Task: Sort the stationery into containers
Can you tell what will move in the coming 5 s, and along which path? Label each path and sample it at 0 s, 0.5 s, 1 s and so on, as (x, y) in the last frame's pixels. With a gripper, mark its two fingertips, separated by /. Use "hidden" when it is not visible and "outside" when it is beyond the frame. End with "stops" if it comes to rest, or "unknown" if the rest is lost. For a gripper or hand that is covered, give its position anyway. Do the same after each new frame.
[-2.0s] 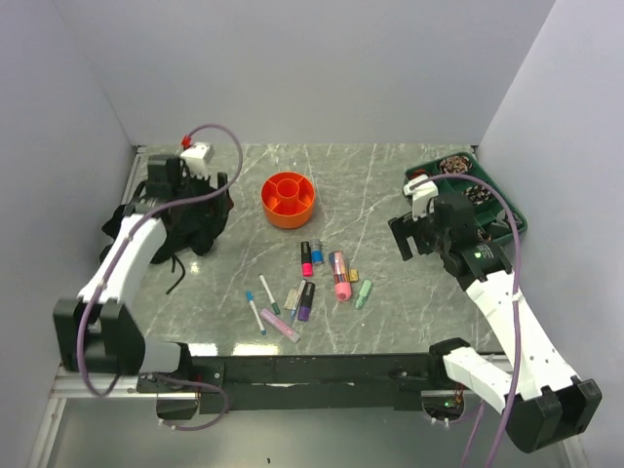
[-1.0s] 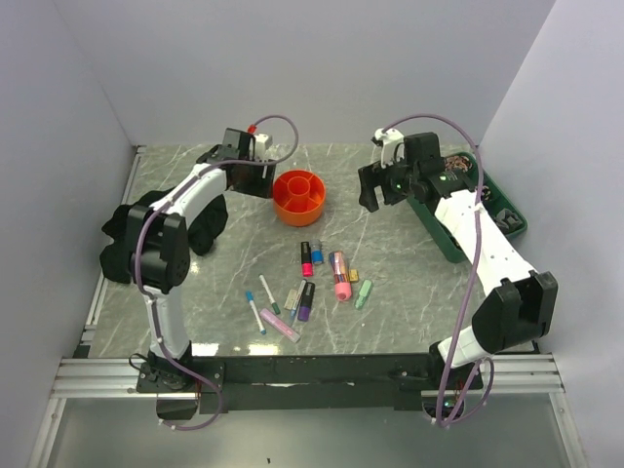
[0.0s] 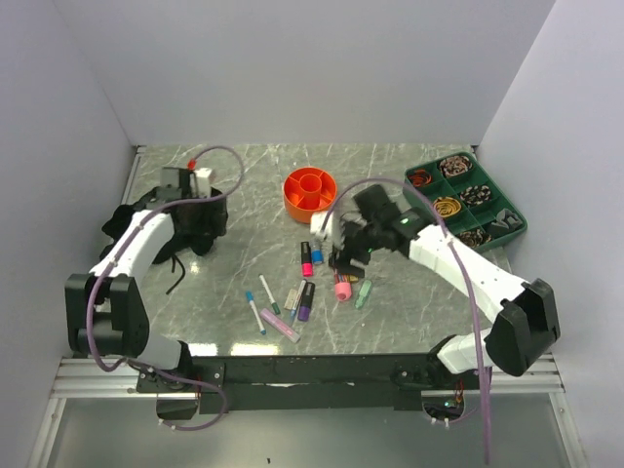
purple-capped black highlighter: (306, 301) (306, 301) (306, 301) hidden hidden hidden (303, 167) (290, 147) (294, 157) (298, 169) (300, 176)
robot's left gripper: (195, 228)/(225, 230) (177, 227)/(209, 226) (160, 224)/(194, 219) (157, 225)/(190, 219) (159, 226)/(191, 219) (184, 219)/(211, 213) (216, 169)/(239, 171) (225, 168)/(247, 170) (231, 169)/(253, 172) stops
robot's right gripper: (338, 273)/(338, 246) (325, 302)/(312, 288) (312, 306)/(301, 299) (312, 312)/(302, 306) (312, 310)/(305, 306) (297, 230)/(293, 223) (296, 169)/(299, 163) (283, 146)/(287, 140) (287, 149)/(291, 144) (291, 167)/(296, 163) (294, 169)/(303, 160)

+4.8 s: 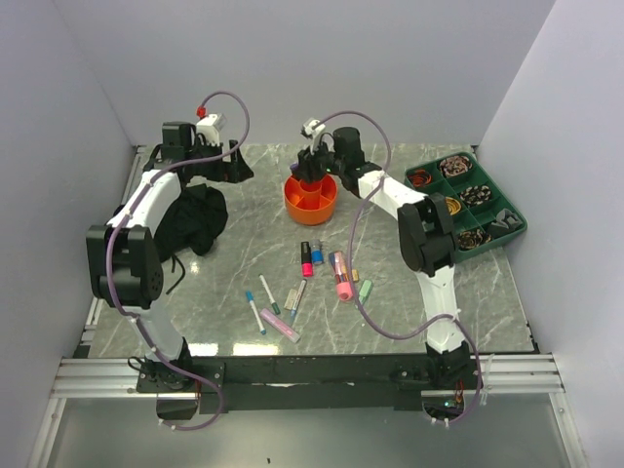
pink-capped black highlighter: (306, 258) (306, 258) (306, 258) hidden hidden hidden hidden hidden (275, 172) (292, 145) (302, 159)
small blue and grey bottle: (317, 253) (317, 253) (317, 253) hidden hidden hidden (321, 251) (324, 250) (318, 248) (308, 247) (301, 247)
robot's left gripper: (231, 170)/(253, 174) (219, 166)/(245, 172) (185, 196)/(216, 197) (176, 209)/(208, 210) (176, 212)/(208, 211) (178, 219)/(209, 218) (177, 219)/(208, 218) (178, 220)/(209, 218) (191, 202)/(218, 198) (194, 191)/(219, 188) (203, 193)/(228, 191)
robot's right gripper: (293, 172)/(300, 164) (298, 166)/(306, 153) (314, 290)/(305, 276) (318, 270)/(306, 260) (313, 263)/(301, 255) (311, 271)/(298, 264) (303, 269)/(297, 266) (277, 244)/(271, 239) (272, 145)/(275, 138) (281, 146)/(285, 141) (295, 151)/(299, 147)

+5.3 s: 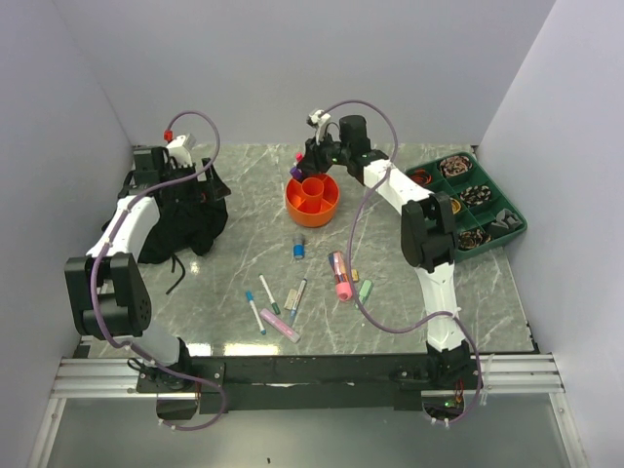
pale pink highlighter: (280, 326) (280, 326) (280, 326) (280, 326) (280, 326) (280, 326) (280, 326) (280, 326) (281, 325) (275, 300) (261, 255)
robot's left gripper: (205, 193)/(230, 191) (203, 191)/(229, 189) (190, 184)/(218, 185) (172, 216)/(204, 215) (165, 229)/(197, 228) (163, 225)/(196, 224) (159, 229)/(193, 228) (158, 232)/(193, 230) (158, 232)/(193, 231) (160, 233)/(194, 231) (169, 217)/(200, 218)
robot's right gripper: (297, 165)/(301, 161) (298, 170)/(306, 162) (287, 213)/(286, 195) (301, 298)/(290, 287) (279, 294)/(272, 287) (260, 308)/(263, 294) (264, 318)/(270, 307) (264, 317)/(270, 308) (265, 318)/(271, 309) (267, 315)/(271, 309) (244, 261)/(247, 256)

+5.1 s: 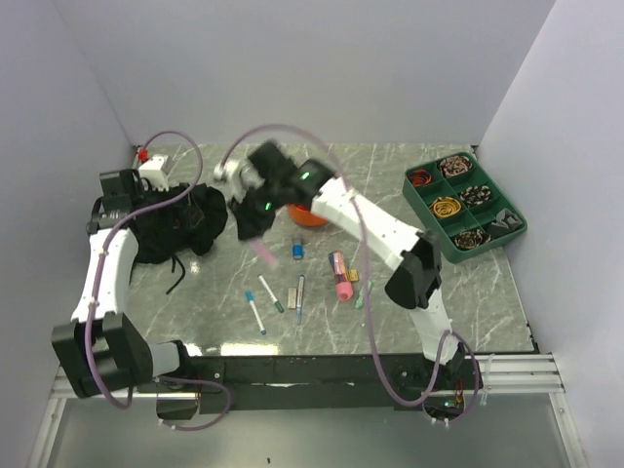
pale pink highlighter: (259, 249) (279, 164) (293, 140) (311, 151) (315, 162) (303, 166) (291, 169) (291, 169) (291, 169) (291, 169) hidden
robot's left gripper: (172, 212)/(202, 214) (199, 189)/(225, 195) (213, 192)/(238, 198) (214, 190)/(238, 196) (212, 187)/(237, 193) (211, 191)/(236, 196) (207, 189)/(233, 196) (238, 143)/(251, 166) (263, 143)/(270, 157) (286, 148)/(286, 148) (296, 165)/(296, 165)
robot's right gripper: (241, 240)/(244, 234) (266, 154)/(270, 148) (289, 108)/(294, 103) (302, 136)/(307, 132) (305, 148)/(310, 144) (306, 159)/(313, 154) (310, 155)/(318, 149) (319, 158)/(334, 148) (323, 182)/(335, 173) (322, 178)/(335, 170) (327, 174)/(340, 167)

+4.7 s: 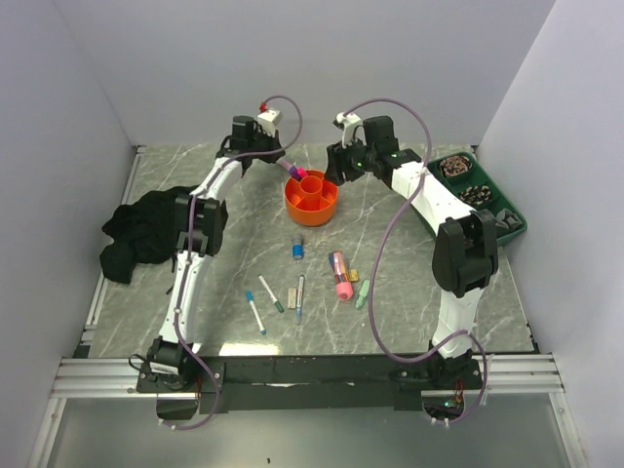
pale pink highlighter: (291, 169) hidden (261, 186) (253, 194) (252, 196) (252, 196) hidden hidden hidden (324, 142) (322, 160)
robot's left gripper: (286, 154)/(286, 154) (299, 168)/(299, 168) (269, 176)/(270, 177) (257, 153)/(270, 168) (246, 181)/(242, 200) (263, 184)/(256, 202) (264, 201)/(261, 209) (261, 211)/(261, 215) (300, 126)/(301, 131) (329, 132)/(331, 135) (328, 150)/(329, 152)
robot's right gripper: (325, 177)/(338, 169) (330, 174)/(343, 168) (328, 166)/(341, 160) (316, 172)/(328, 165) (315, 172)/(328, 166) (319, 179)/(331, 173) (325, 176)/(336, 171) (329, 171)/(338, 166) (336, 168)/(345, 163) (345, 174)/(354, 170) (351, 172)/(360, 169)

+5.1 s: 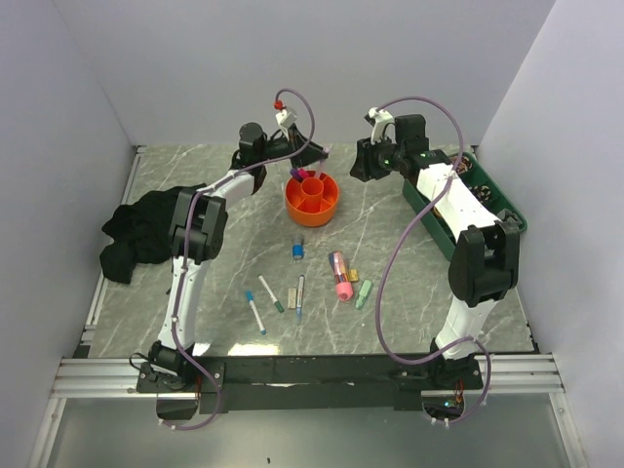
pale pink highlighter: (322, 163) (312, 168) (305, 172) stops
blue-capped white marker: (255, 312) (255, 312) (255, 312) (255, 312) (255, 312) (255, 312) (255, 312) (251, 311) (264, 252) (291, 152) (313, 149)
robot's left gripper: (326, 152)/(327, 155) (312, 153)/(314, 158) (303, 135)/(307, 146) (224, 166)/(246, 187) (145, 237)/(182, 233) (125, 232)/(162, 220) (121, 228)/(158, 215) (118, 224)/(156, 210) (120, 201)/(158, 192) (193, 169)/(222, 176) (208, 167)/(235, 173)
robot's right gripper: (351, 173)/(361, 169) (350, 173)/(361, 169) (348, 178)/(361, 172) (303, 227)/(314, 212) (271, 283)/(279, 270) (247, 298)/(259, 290) (247, 302)/(258, 295) (245, 299)/(247, 298) (253, 261)/(253, 261) (282, 123)/(282, 123) (326, 128)/(326, 128)

